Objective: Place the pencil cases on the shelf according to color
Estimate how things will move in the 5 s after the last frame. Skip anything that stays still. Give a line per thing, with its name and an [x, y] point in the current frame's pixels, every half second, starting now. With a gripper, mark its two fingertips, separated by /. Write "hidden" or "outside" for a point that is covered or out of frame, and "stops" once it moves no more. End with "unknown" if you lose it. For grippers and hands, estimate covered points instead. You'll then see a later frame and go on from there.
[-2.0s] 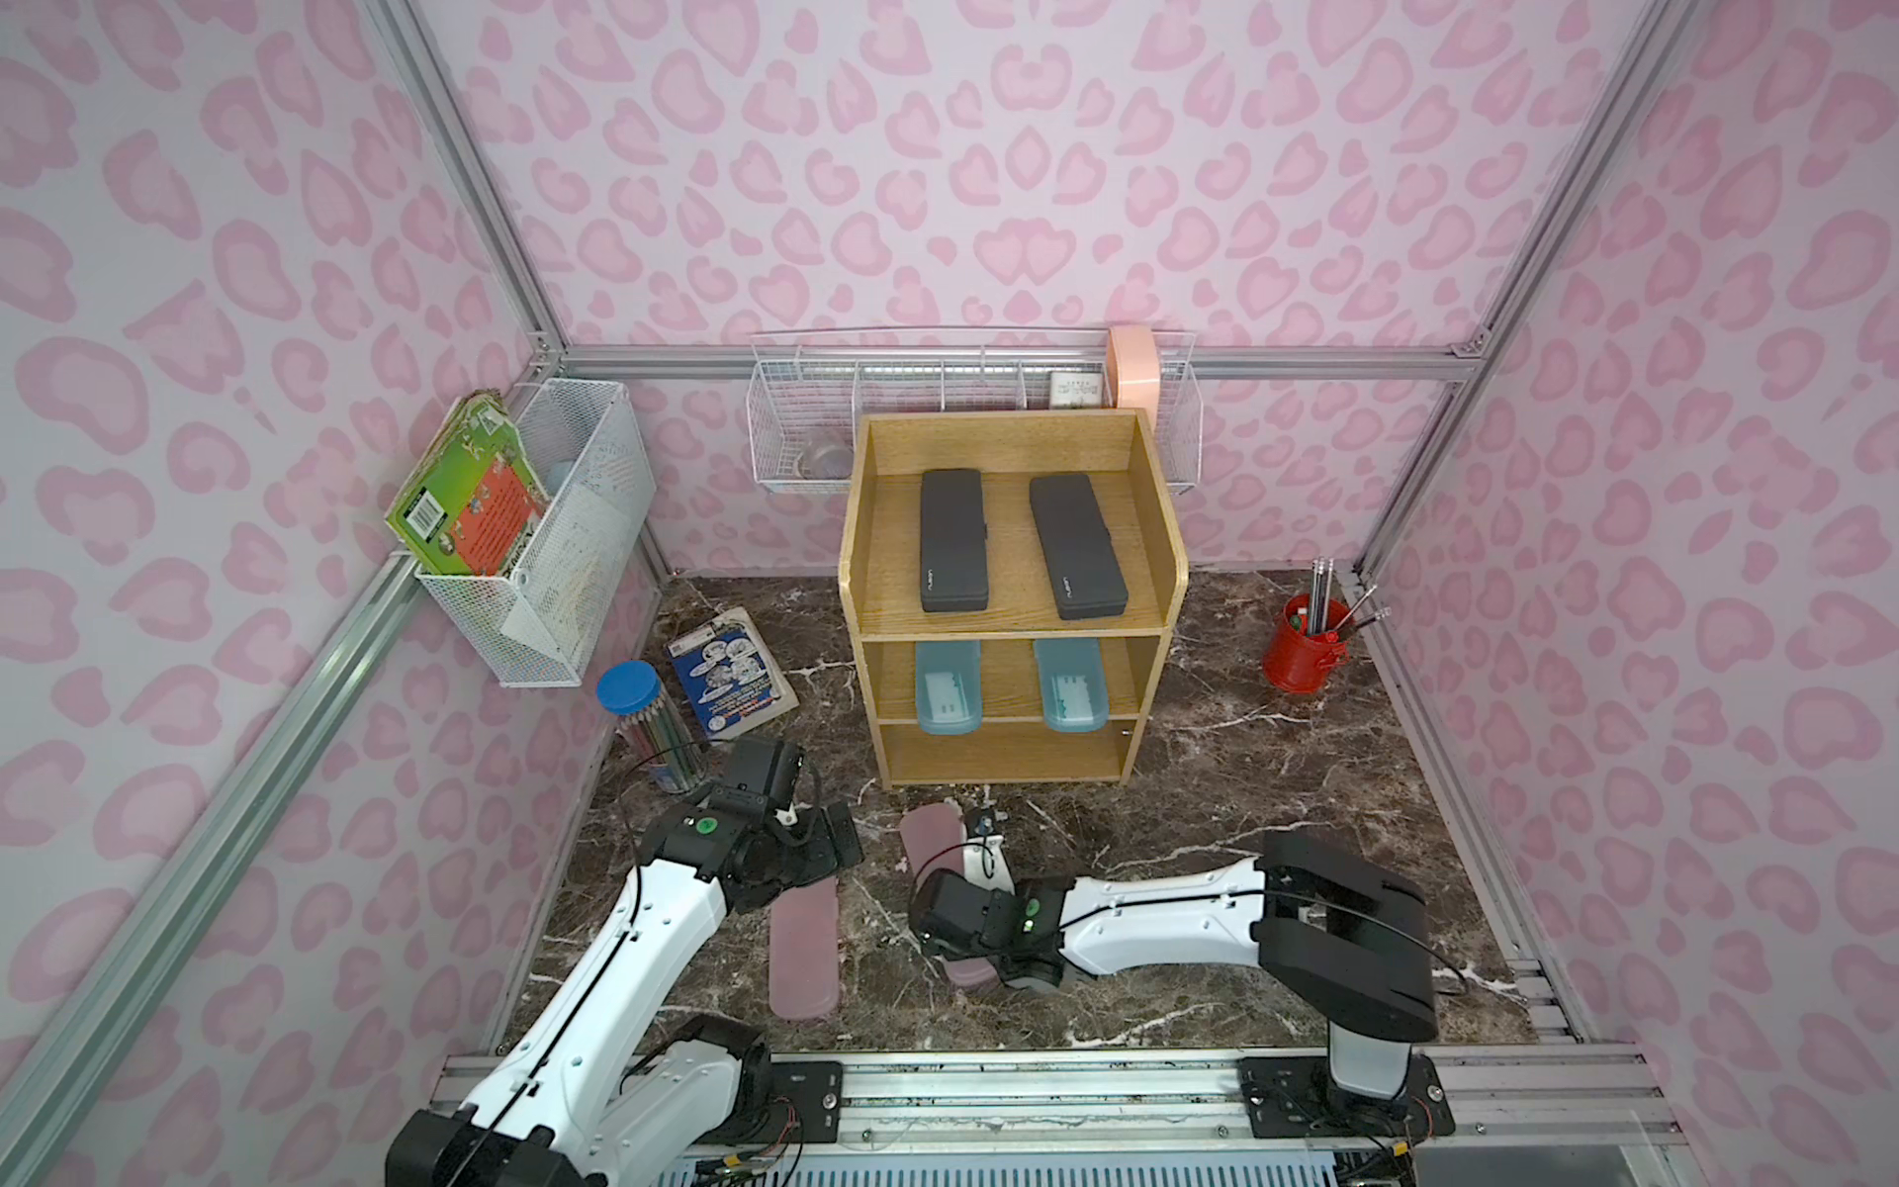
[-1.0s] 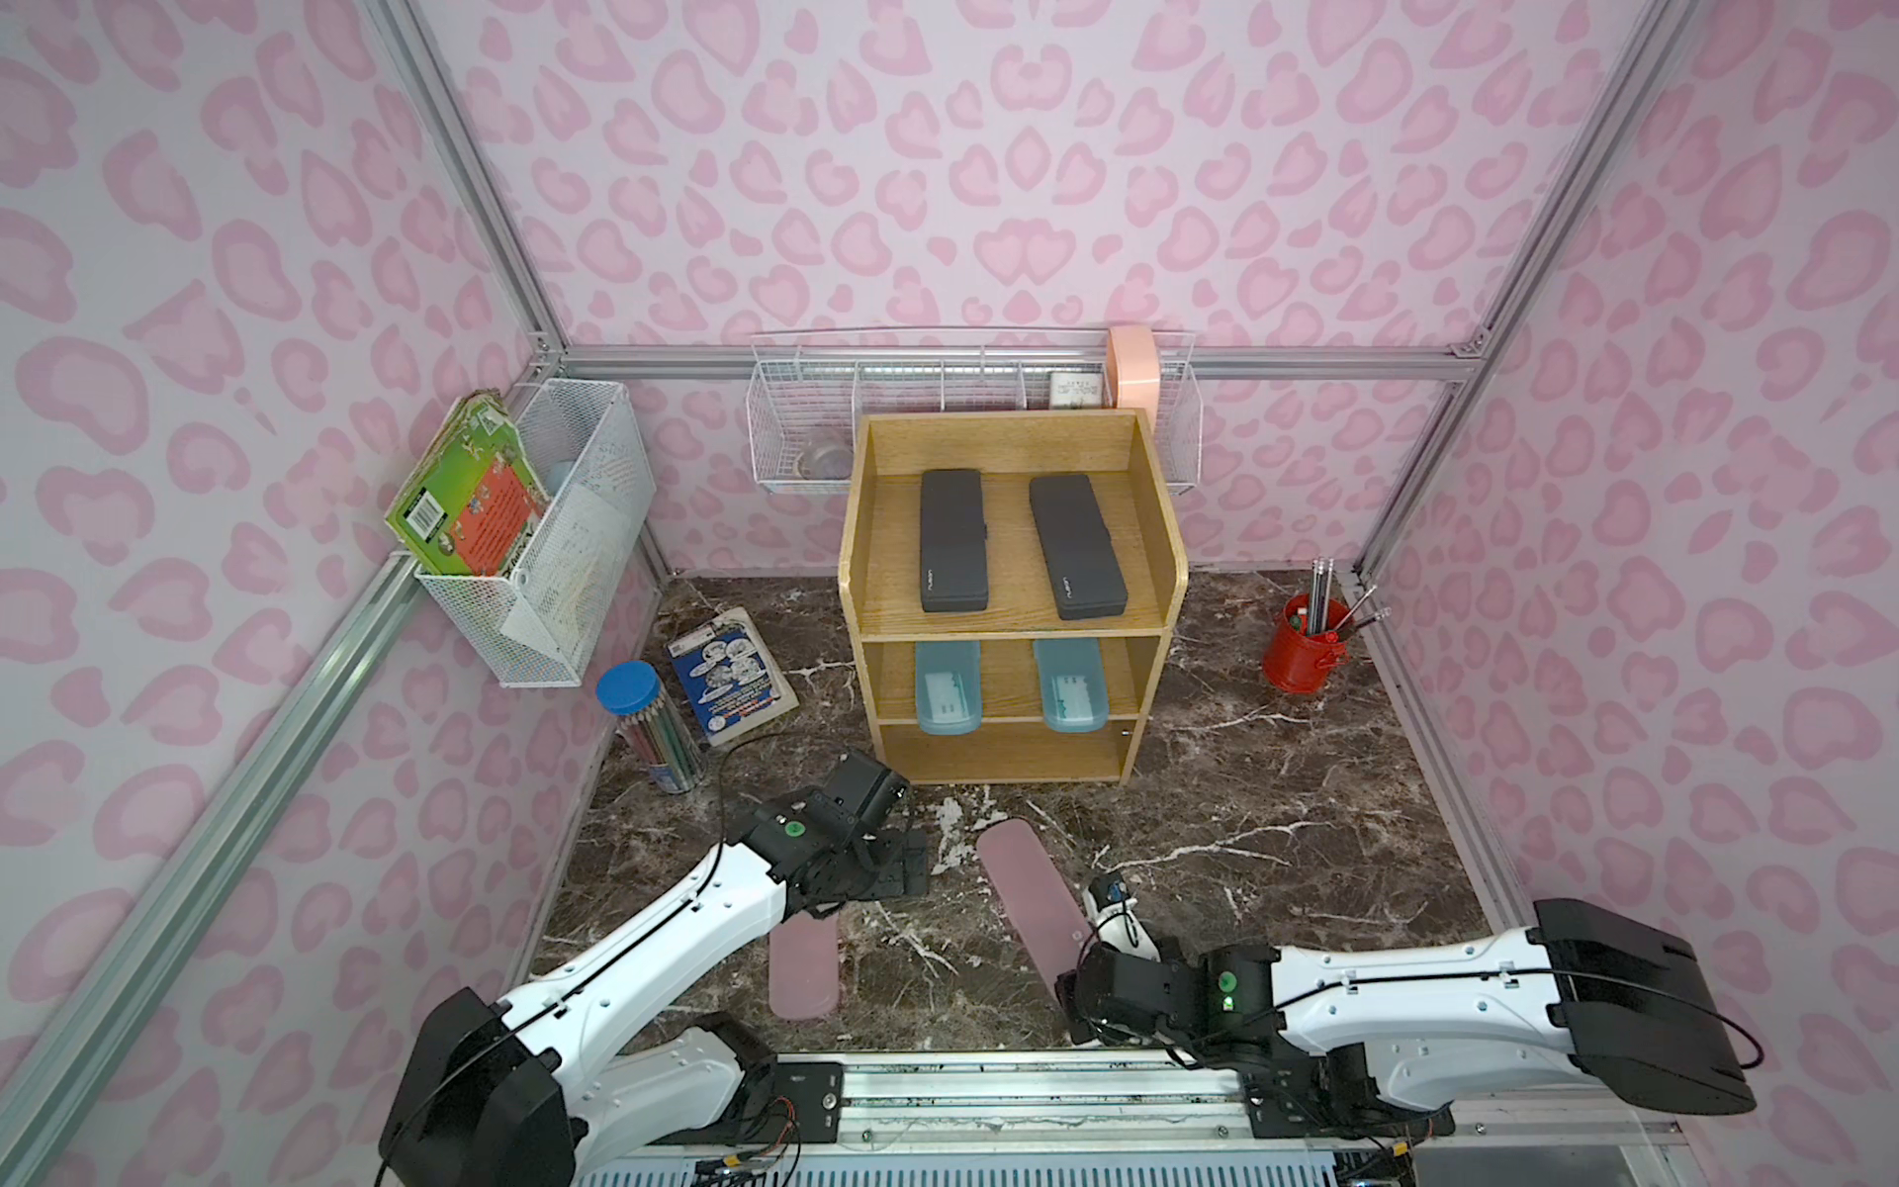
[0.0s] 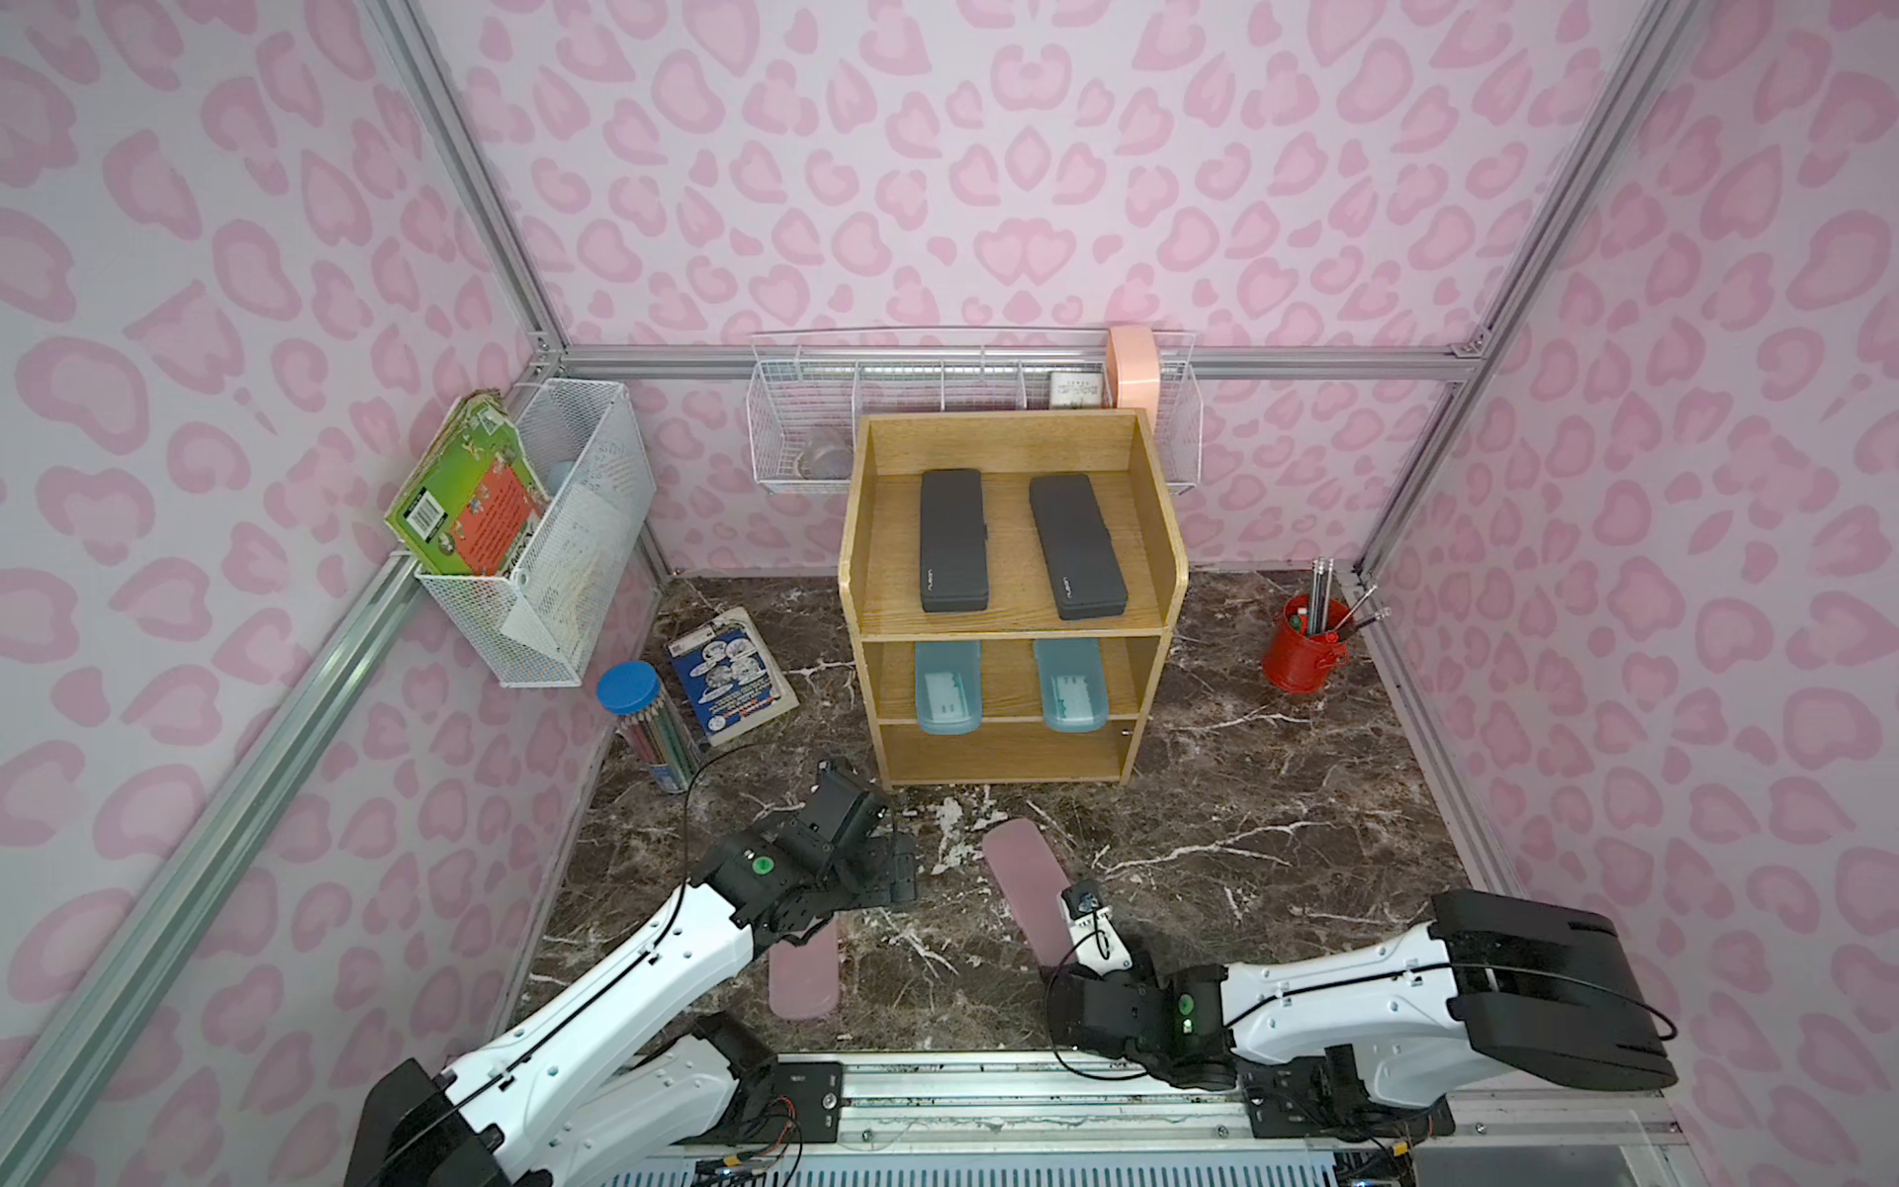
pink pencil case: [1044, 908] [1080, 872] [1080, 801] [1068, 756] stops
pink pencil case: [804, 932] [804, 932] [804, 932] [804, 932] [804, 932] [804, 932] [804, 932] [830, 925] [923, 908] stops
robot's left gripper: [830, 874]/[909, 864] [812, 867]/[894, 857] [804, 865]/[887, 854] [808, 866]/[889, 855] [772, 889]/[856, 871] [767, 911]/[847, 884] [770, 922]/[851, 896] [796, 948]/[874, 928] [922, 915]/[1003, 911] [820, 905]/[906, 896] [731, 922]/[818, 901]
robot's right gripper: [1044, 973]/[1097, 955] [1073, 938]/[1129, 933] [1080, 845]/[1133, 848] [1041, 805]/[1102, 811] [1047, 824]/[1110, 827] [1071, 834]/[1109, 838] [1059, 817]/[1102, 821] [1051, 893]/[1111, 891] [1058, 907]/[1127, 899] [995, 948]/[1065, 919] [894, 961]/[965, 926]

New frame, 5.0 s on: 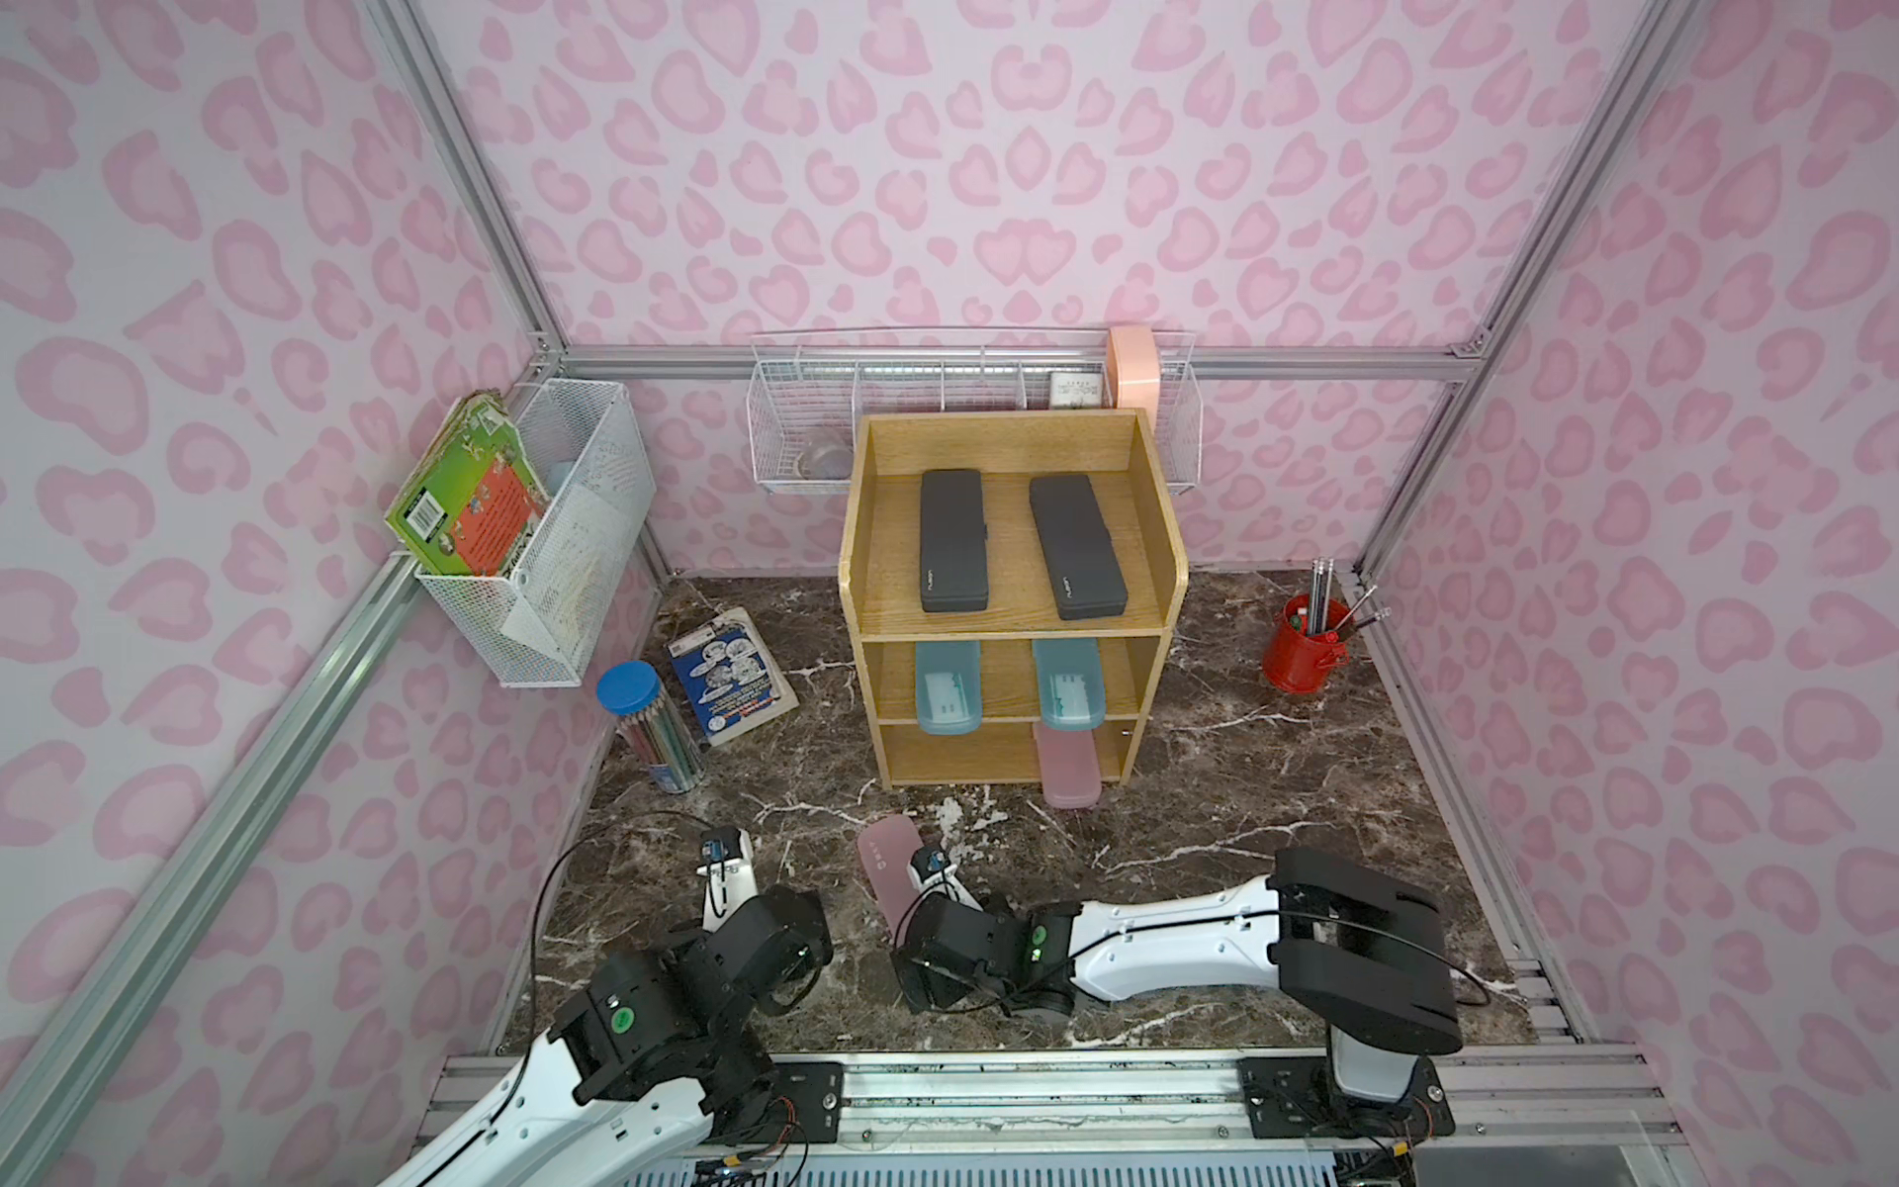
pink pencil case: [908, 905] [908, 905] [938, 923] [930, 920] [931, 918] [945, 911] [949, 908] [949, 906] [951, 905] [960, 899] [985, 867]
robot's left gripper: [731, 922]/[818, 901] [752, 911]/[838, 892] [779, 887]/[864, 872] [760, 878]/[844, 856] [759, 889]/[841, 865] [771, 883]/[852, 859] [771, 907]/[853, 881] [768, 895]/[851, 871] stops
robot's right gripper: [894, 961]/[965, 926] [897, 964]/[959, 932] [964, 966]/[1011, 948] [909, 983]/[980, 952] [915, 979]/[982, 946] [957, 963]/[1026, 942] [967, 1000]/[1034, 960] [983, 987]/[1042, 941] [958, 975]/[1013, 928] [969, 970]/[1016, 938] [980, 926]/[1033, 906]

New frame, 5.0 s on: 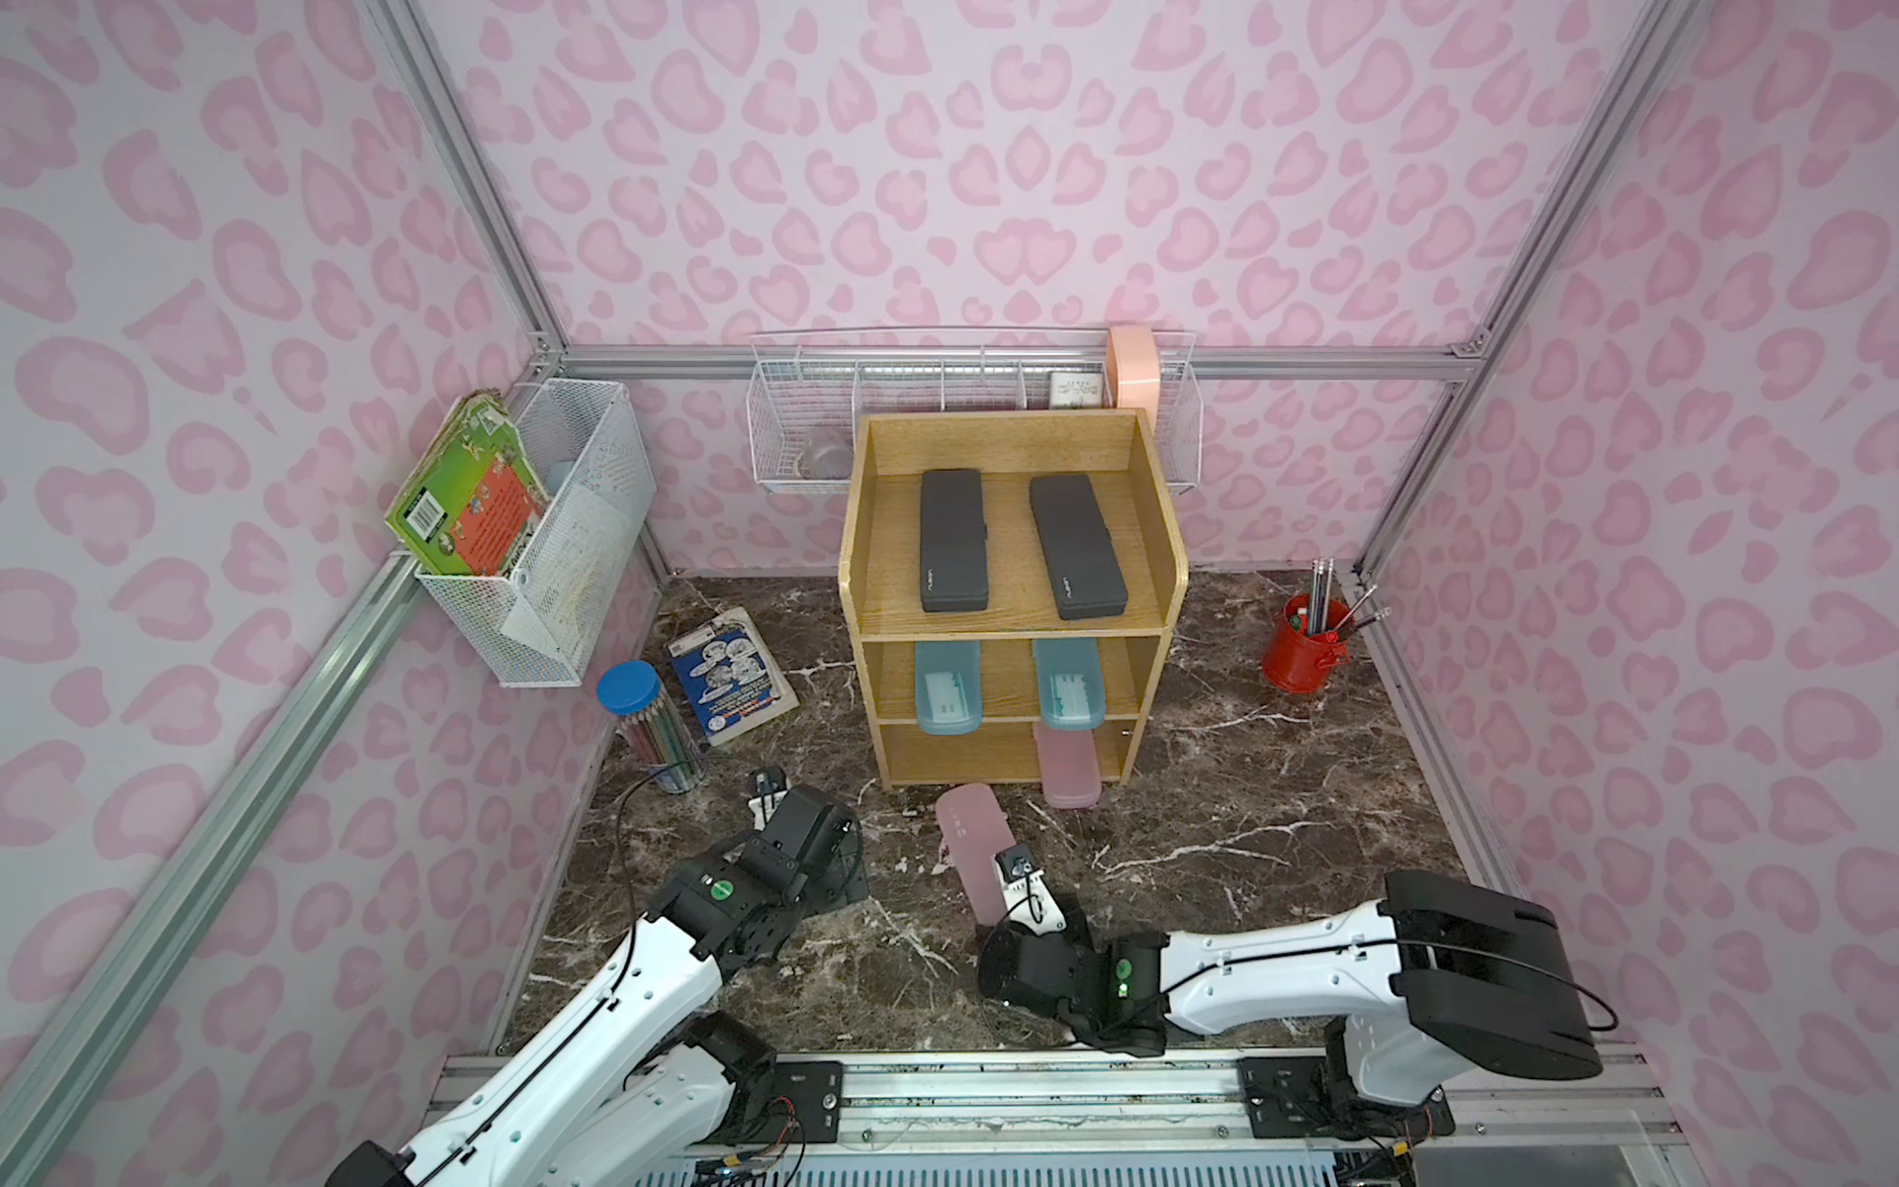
pink pencil case: [985, 867] [938, 772] [941, 786] [941, 782] [939, 775] stops
robot's left gripper: [765, 883]/[848, 861] [775, 863]/[856, 840] [766, 855]/[847, 829] [762, 870]/[843, 844] [759, 864]/[841, 836] [758, 864]/[840, 837] [764, 861]/[846, 835] [741, 822]/[825, 797] [726, 760]/[807, 747] [700, 782]/[776, 764] [739, 730]/[814, 725]
robot's right gripper: [980, 926]/[1033, 906] [920, 829]/[984, 822] [923, 857]/[991, 847] [947, 863]/[989, 860] [928, 829]/[975, 826] [937, 859]/[988, 850] [921, 827]/[976, 820] [1032, 866]/[1108, 859] [1325, 771]/[1398, 812] [1311, 748]/[1386, 779] [1283, 725]/[1360, 743]

